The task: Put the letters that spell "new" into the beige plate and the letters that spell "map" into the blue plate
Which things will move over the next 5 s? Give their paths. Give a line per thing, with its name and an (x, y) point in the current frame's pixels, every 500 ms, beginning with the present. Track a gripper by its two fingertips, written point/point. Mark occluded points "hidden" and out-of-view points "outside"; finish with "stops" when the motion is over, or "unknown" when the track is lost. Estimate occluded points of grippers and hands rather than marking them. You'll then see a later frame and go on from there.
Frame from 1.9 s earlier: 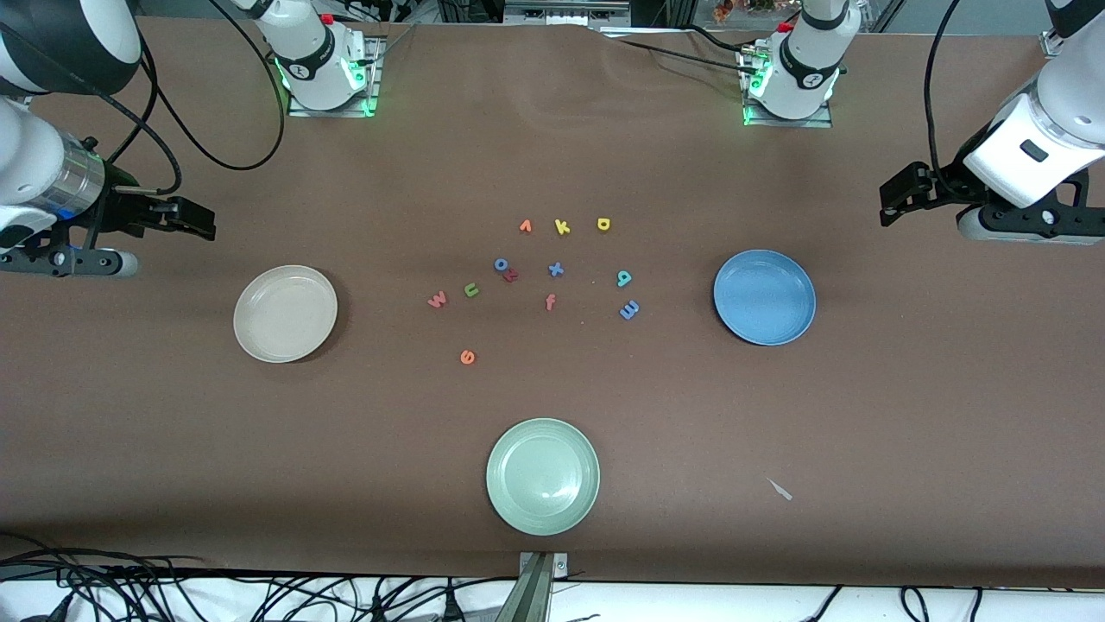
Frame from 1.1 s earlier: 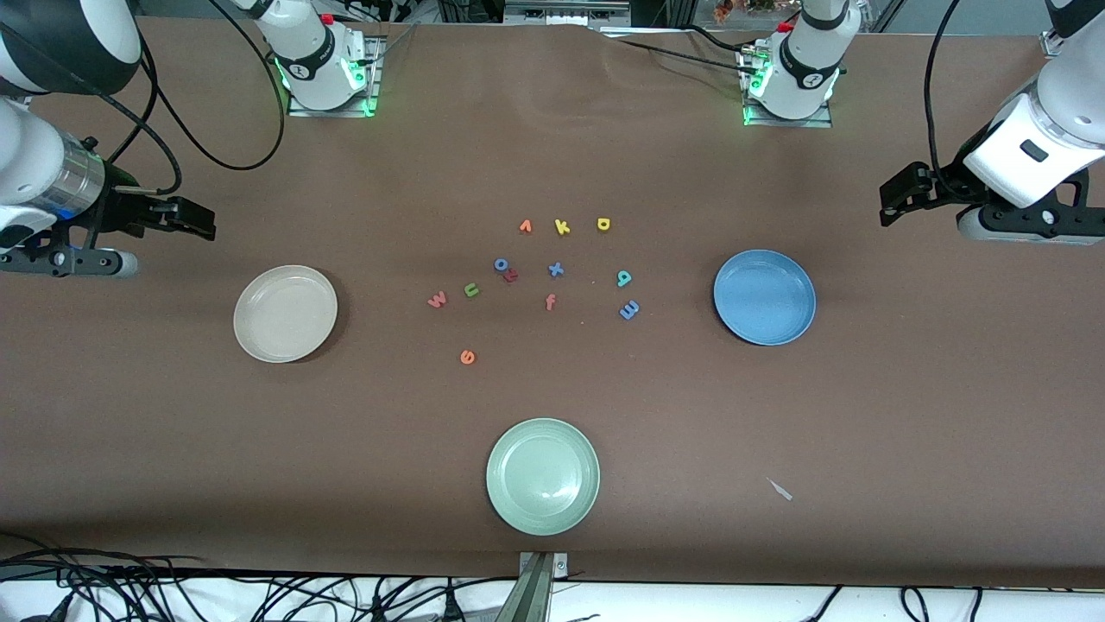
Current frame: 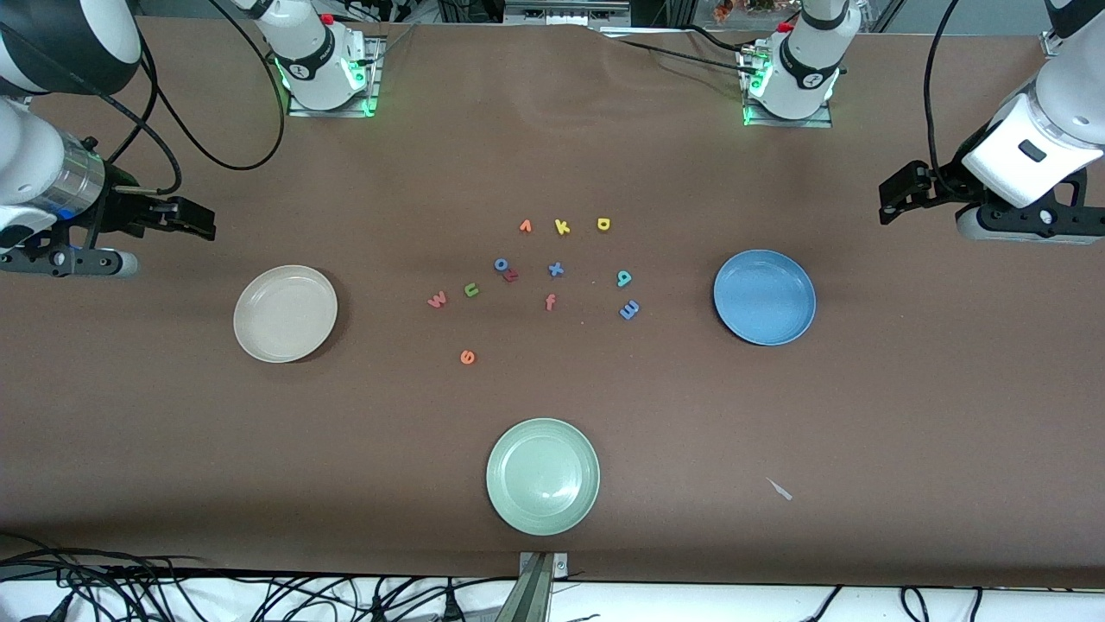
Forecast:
robot's left gripper: (884, 217)/(954, 221) (884, 217)/(954, 221) (884, 217)/(954, 221) (884, 217)/(954, 221) (884, 217)/(954, 221) (884, 217)/(954, 221) (883, 217)/(953, 220) (883, 217)/(953, 220) (883, 217)/(953, 221) (880, 221)/(949, 225) (866, 269)/(930, 272)
robot's right gripper: (146, 232)/(211, 234) (147, 232)/(211, 234) (147, 232)/(212, 234) (148, 232)/(212, 234) (148, 232)/(212, 234) (148, 232)/(212, 234) (148, 232)/(212, 234) (148, 232)/(212, 234) (148, 232)/(212, 234) (156, 235)/(220, 236) (221, 267)/(278, 268)

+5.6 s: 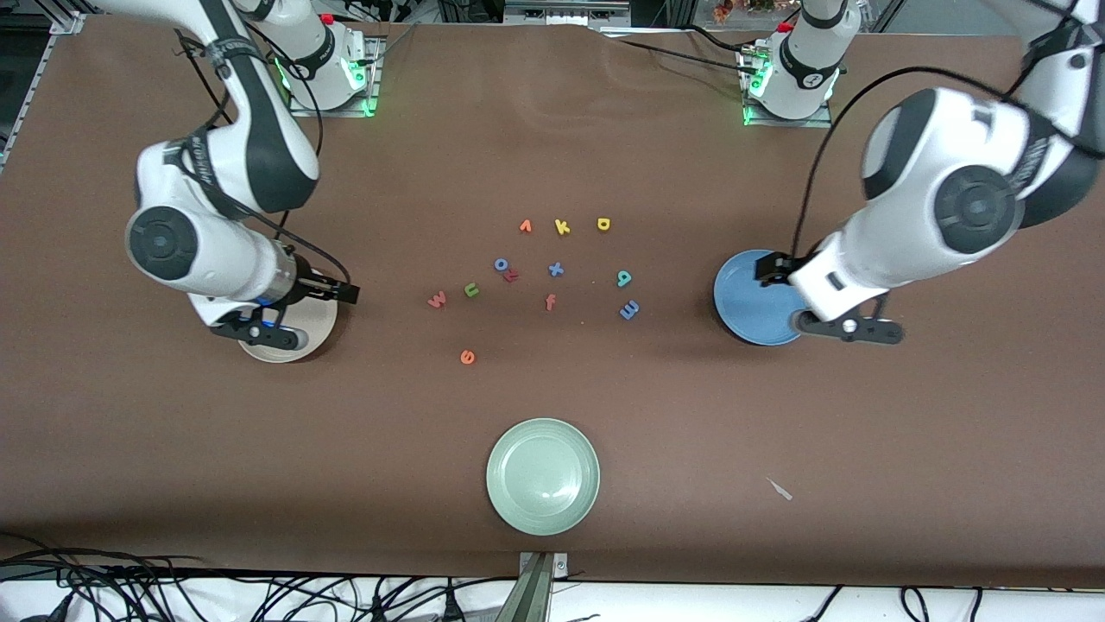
red letter w: (437, 299) (437, 299) hidden hidden hidden hidden hidden (331, 321) (290, 318) hidden hidden
robot's left gripper: (767, 279)/(825, 287) (678, 273)/(732, 284) (620, 293)/(666, 312) (616, 297)/(655, 321) (613, 297)/(651, 321) (614, 298)/(652, 322) (613, 301)/(649, 326) (611, 295)/(643, 317) (620, 305)/(631, 312) (661, 296)/(673, 302) (764, 298)/(776, 306)
robot's right gripper: (299, 285)/(349, 296) (371, 292)/(415, 310) (412, 289)/(448, 312) (417, 286)/(449, 307) (424, 291)/(446, 306) (432, 296)/(443, 303) (425, 304)/(436, 311) (327, 311)/(340, 314) (277, 311)/(296, 313) (291, 308)/(336, 319) (376, 294)/(418, 313)

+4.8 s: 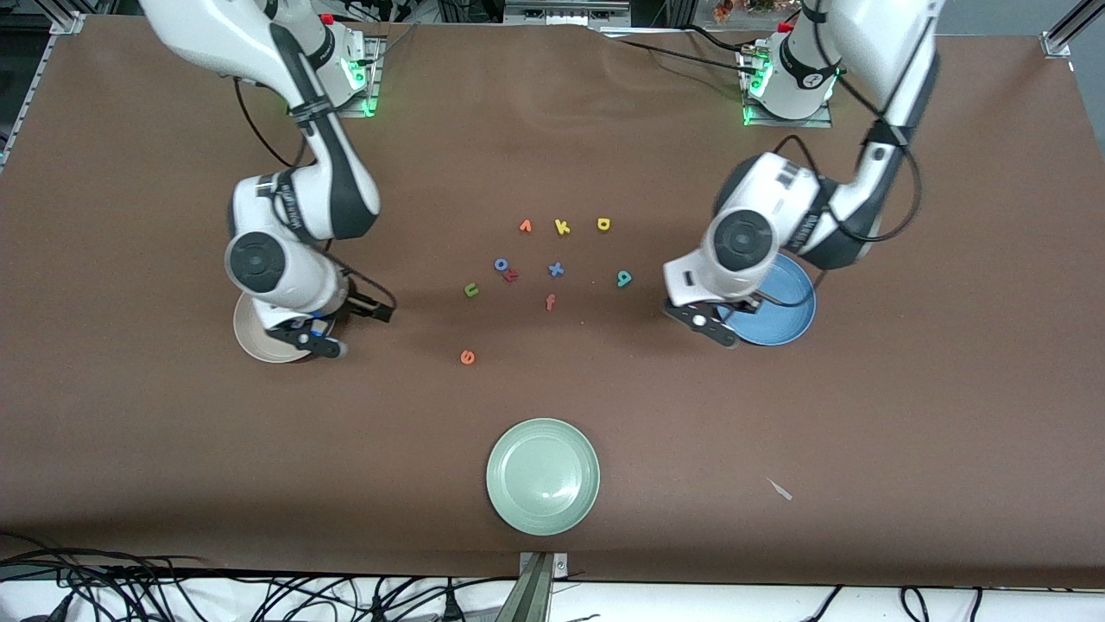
robot's left gripper: (711, 293)/(723, 300) (779, 297)/(791, 305) (763, 290)/(777, 300) (748, 279)/(785, 308) (679, 264)/(722, 285) (633, 262)/(678, 271) (608, 265)/(650, 268) (616, 272)/(649, 278) (612, 273)/(644, 279) (618, 274)/(637, 278) (621, 276)/(633, 278)
robot's right gripper: (338, 298)/(382, 314) (410, 289)/(448, 311) (447, 285)/(481, 309) (459, 285)/(489, 306) (466, 289)/(486, 302) (470, 291)/(484, 300) (475, 291)/(484, 297) (476, 292)/(486, 298) (425, 309)/(437, 315) (317, 331)/(330, 334) (280, 323)/(296, 325)

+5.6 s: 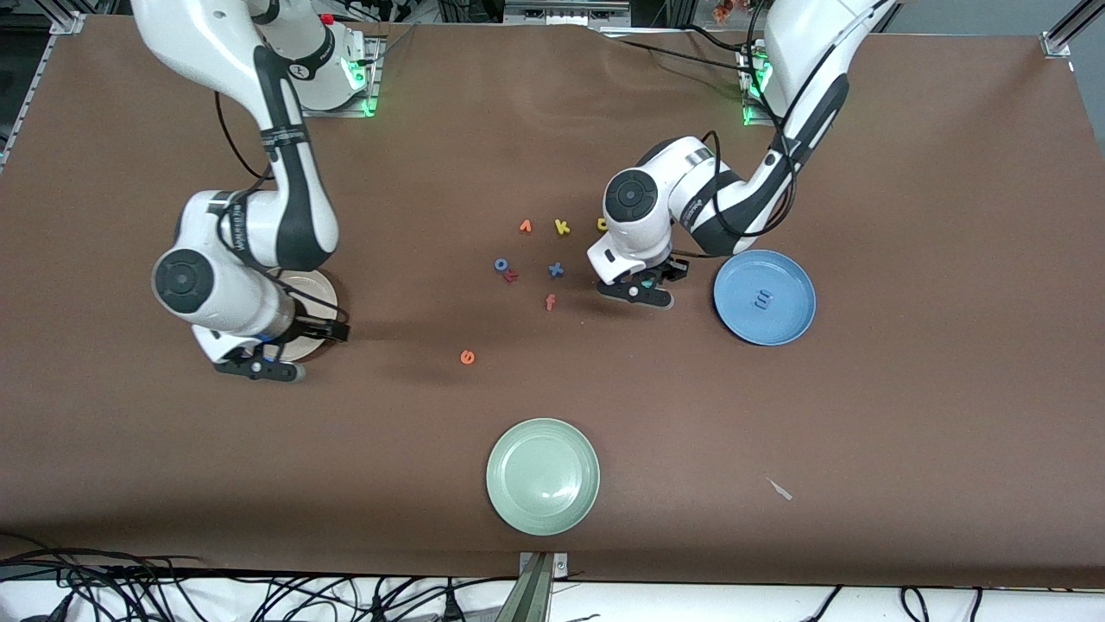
orange letter e: (468, 358) (468, 358) (468, 358) (468, 358) (468, 358) (468, 358) (468, 358) (468, 358) hidden (347, 345) (328, 324)
teal letter p: (647, 282) hidden hidden hidden (748, 301) stops
robot's left gripper: (645, 275)/(658, 278) (710, 284)/(723, 289) (755, 290)/(768, 296) (749, 289)/(761, 295) (729, 280)/(767, 300) (655, 250)/(701, 260) (610, 229)/(656, 234) (597, 227)/(641, 229) (582, 207)/(623, 211) (589, 215)/(621, 220) (598, 221)/(610, 223)
robot's right gripper: (290, 329)/(337, 335) (382, 336)/(427, 347) (439, 347)/(481, 362) (453, 347)/(488, 360) (459, 350)/(483, 359) (464, 352)/(480, 358) (467, 354)/(479, 358) (467, 354)/(479, 358) (421, 353)/(434, 357) (327, 332)/(341, 333) (297, 302)/(317, 303)

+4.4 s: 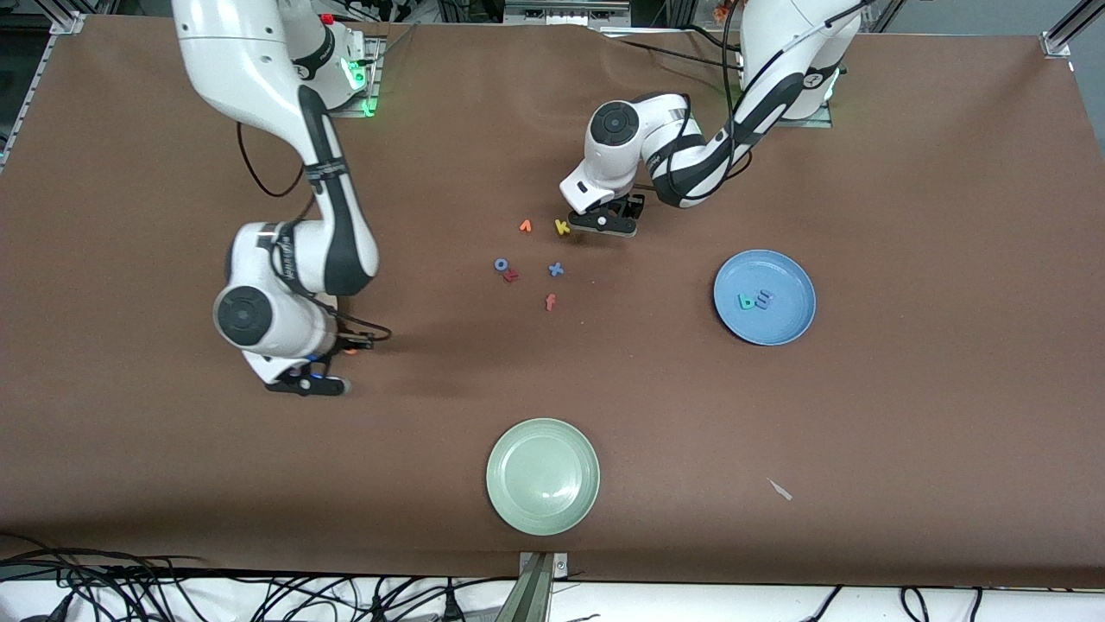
orange letter e: (351, 349) (332, 328) (318, 313) hidden hidden hidden hidden hidden (318, 313) stops
robot's left gripper: (588, 213)/(621, 218) (598, 219)/(612, 222) (602, 229)/(614, 231) (633, 240)/(646, 243) (705, 250)/(718, 255) (757, 273)/(770, 279) (757, 266)/(786, 279) (789, 235)/(848, 252) (821, 234)/(889, 246) (879, 233)/(950, 235) (883, 214)/(953, 215)
robot's right gripper: (343, 341)/(357, 342) (302, 304)/(317, 305) (280, 310)/(325, 313) (288, 322)/(336, 321) (302, 325)/(352, 321) (303, 325)/(352, 321) (304, 324)/(354, 320) (305, 309)/(355, 303) (276, 296)/(330, 284) (217, 244)/(277, 231) (158, 231)/(220, 225)

